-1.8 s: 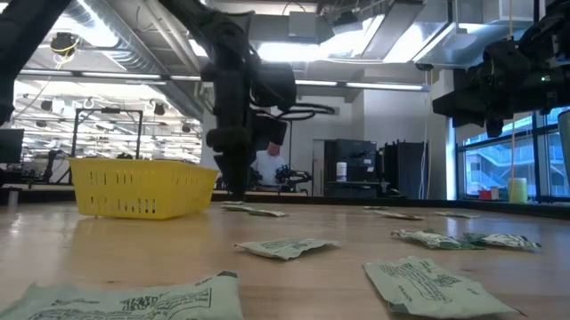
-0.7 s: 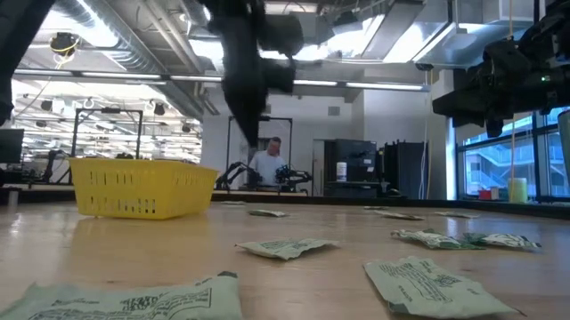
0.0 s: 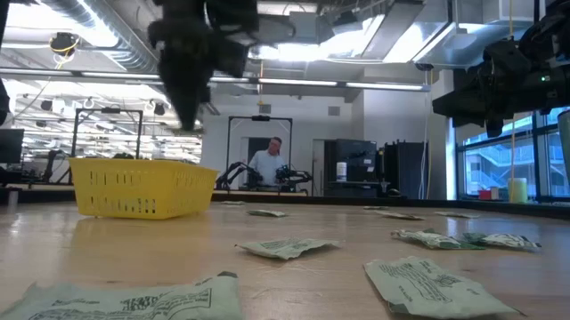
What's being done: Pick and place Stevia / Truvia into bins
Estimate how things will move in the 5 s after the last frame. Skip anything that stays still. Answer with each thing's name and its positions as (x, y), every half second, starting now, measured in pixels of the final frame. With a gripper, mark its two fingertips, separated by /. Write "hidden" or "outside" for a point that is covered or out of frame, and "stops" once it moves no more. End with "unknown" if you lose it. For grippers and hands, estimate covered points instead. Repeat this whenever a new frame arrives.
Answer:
pale green sweetener packet: (267, 213) (267, 213) (267, 213) (267, 213) (268, 213) (270, 212) (271, 210) (250, 172) (223, 123) hidden hidden
robot's left gripper: (188, 132)/(188, 132) (178, 173)/(178, 173) (182, 155)/(180, 153) (234, 122)/(233, 119) (259, 171)/(259, 170) (259, 211)/(258, 212) (255, 220)/(255, 221) (252, 156)/(252, 156) (198, 139)/(198, 139) (179, 176)/(179, 176) (207, 141)/(207, 139)

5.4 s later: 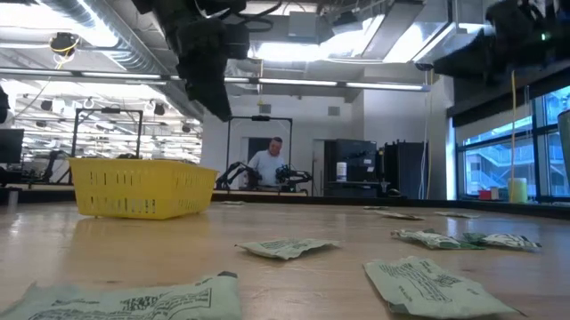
robot's left gripper: (227, 119)/(228, 116) (247, 107)/(248, 103) stops
robot's right gripper: (431, 64)/(431, 68) (388, 45)/(386, 49) (426, 133)/(430, 134) (436, 177)/(441, 175) (442, 190)/(448, 189) (435, 191)/(447, 188) (433, 202)/(443, 202) (443, 213)/(454, 212) (443, 213)/(454, 212) (446, 213)/(452, 212) (452, 223)/(457, 222)

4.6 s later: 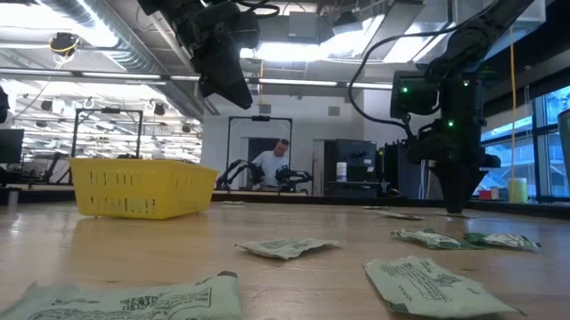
pale green sweetener packet: (457, 215) (456, 215) (432, 191) (369, 97) (325, 8) (322, 7) (320, 6) (310, 15) (271, 49) (199, 115) hidden
robot's left gripper: (248, 107)/(249, 104) (248, 107)/(249, 104) (249, 106)/(250, 103) (285, 75)/(287, 68) (318, 20)/(318, 4) (320, 7)/outside outside outside (259, 70)/(259, 70) (184, 119)/(184, 119) (166, 153)/(166, 153)
robot's right gripper: (447, 214)/(451, 214) (452, 223)/(457, 222) (449, 215)/(449, 215) (342, 65)/(342, 66) outside outside outside outside (341, 62)/(340, 78) (361, 134)/(364, 141) (380, 195)/(386, 196)

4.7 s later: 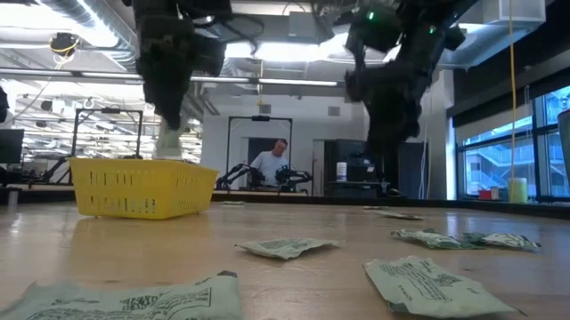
pale green sweetener packet: (398, 215) (398, 215) (398, 215) (382, 184) (352, 131) (337, 106) (332, 100) (329, 95) (328, 95) (324, 91) (324, 90)
robot's left gripper: (176, 129)/(176, 128) (164, 161)/(164, 160) (165, 160)/(165, 158) (175, 151)/(176, 148) (274, 110)/(276, 104) (299, 101)/(306, 91) (310, 89)/(317, 76) (308, 92)/(314, 80) (305, 96)/(313, 81) (307, 93)/(315, 78) (313, 82)/(314, 81)
robot's right gripper: (366, 163)/(371, 167) (385, 210)/(391, 210) (391, 221)/(396, 220) (394, 219)/(395, 219) (355, 150)/(355, 151) (328, 106)/(328, 107) (319, 94)/(319, 94) (317, 90)/(317, 91) (317, 90)/(318, 91) (313, 84)/(313, 85) (313, 85)/(313, 85)

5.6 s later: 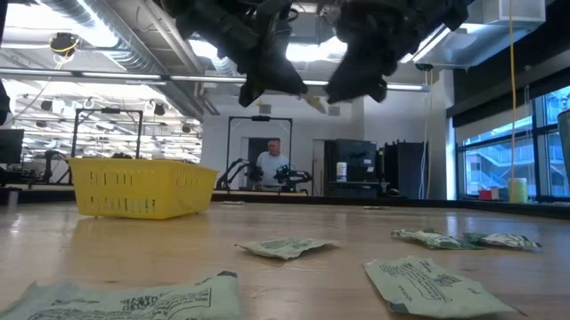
pale green sweetener packet: (313, 101) (224, 122) (165, 132) (167, 140) (173, 157) hidden hidden hidden hidden hidden hidden
robot's left gripper: (306, 91)/(306, 91) (245, 109)/(245, 109) (176, 120)/(176, 120) (180, 125)/(180, 125) (189, 154)/(189, 154) (179, 169)/(172, 166) (196, 119)/(191, 114) (231, 65)/(228, 60) (216, 92)/(214, 88) (210, 105)/(208, 101) (210, 105)/(208, 102)
robot's right gripper: (325, 93)/(328, 103) (389, 146)/(392, 151) (379, 142)/(383, 148) (376, 141)/(380, 147) (373, 139)/(377, 146) (372, 139)/(376, 145) (342, 116)/(345, 125) (374, 59)/(366, 69) (444, 13)/(424, 34) outside outside

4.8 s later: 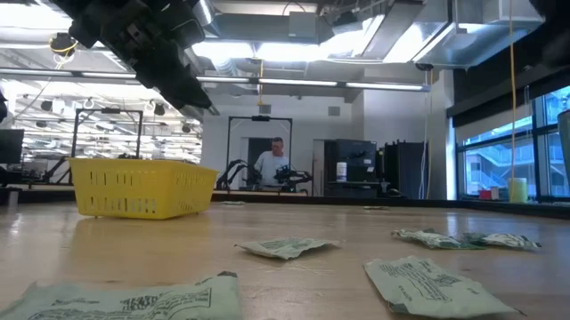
robot's left gripper: (210, 105)/(208, 101) (210, 105)/(207, 102) (209, 106)/(207, 103) (209, 106)/(207, 103) (209, 106)/(207, 103) (209, 106)/(207, 103) (209, 106)/(207, 103) (210, 105)/(207, 102) (212, 104)/(209, 100) (247, 40)/(237, 25) (260, 23)/(262, 4)
robot's right gripper: outside outside outside outside outside outside outside outside (471, 94)/(471, 94) (267, 15)/(267, 15) outside

